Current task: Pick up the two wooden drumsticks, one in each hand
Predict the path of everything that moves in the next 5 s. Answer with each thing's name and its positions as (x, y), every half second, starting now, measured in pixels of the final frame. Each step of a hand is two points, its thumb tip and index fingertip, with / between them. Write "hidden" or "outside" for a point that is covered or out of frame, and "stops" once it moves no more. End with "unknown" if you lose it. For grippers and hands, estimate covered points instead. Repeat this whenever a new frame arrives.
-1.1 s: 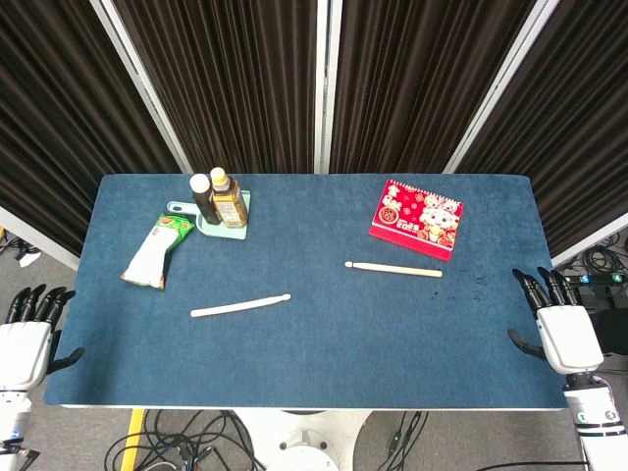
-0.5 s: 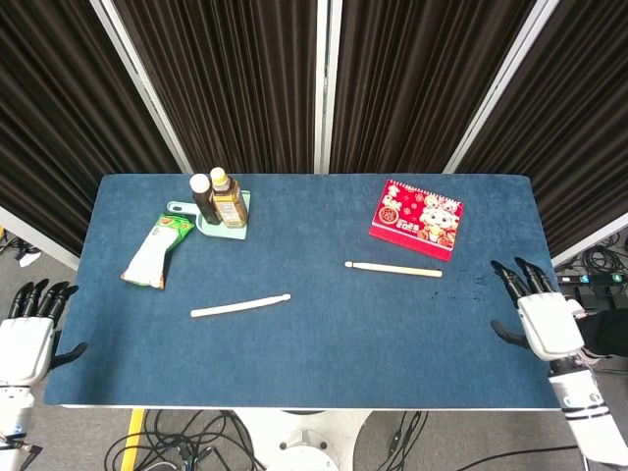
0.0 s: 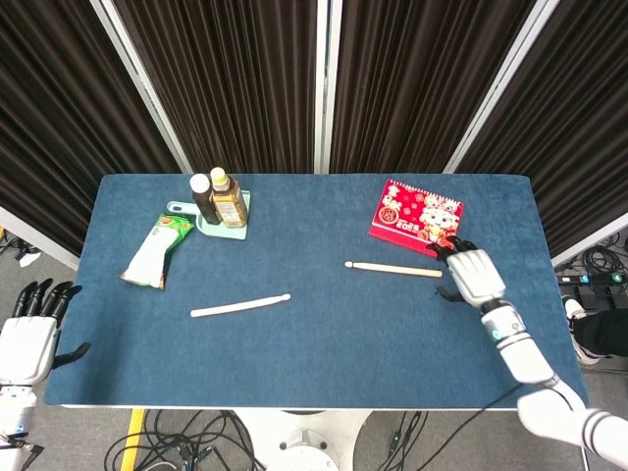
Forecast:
wooden drumstick: (394, 269) (394, 269) (394, 269) (393, 266) (391, 254) (410, 233) (420, 232) (418, 236) (418, 239) (412, 259) (364, 293)
wooden drumstick: (240, 306) (240, 306) (240, 306) (240, 306) (240, 306) (240, 306) (240, 306) (241, 306) (242, 303) (250, 293) (272, 282)
left robot hand: (89, 344)/(81, 287) (89, 348)/(81, 291) (90, 348)/(82, 291) (97, 342)/(91, 289) (133, 317)/(132, 274) (176, 316)/(180, 286) (202, 314)/(209, 294) (205, 315)/(212, 298) (207, 314)/(215, 299) (211, 317)/(221, 299) (232, 312)/(241, 292)
right robot hand: (438, 288)/(427, 247) (427, 281)/(415, 253) (424, 278)/(416, 259) (423, 276)/(415, 258) (424, 268)/(413, 246) (446, 247)/(439, 228) (456, 248)/(451, 230) (453, 253)/(448, 234) (453, 255)/(448, 237) (444, 279)/(440, 260) (395, 312)/(389, 292)

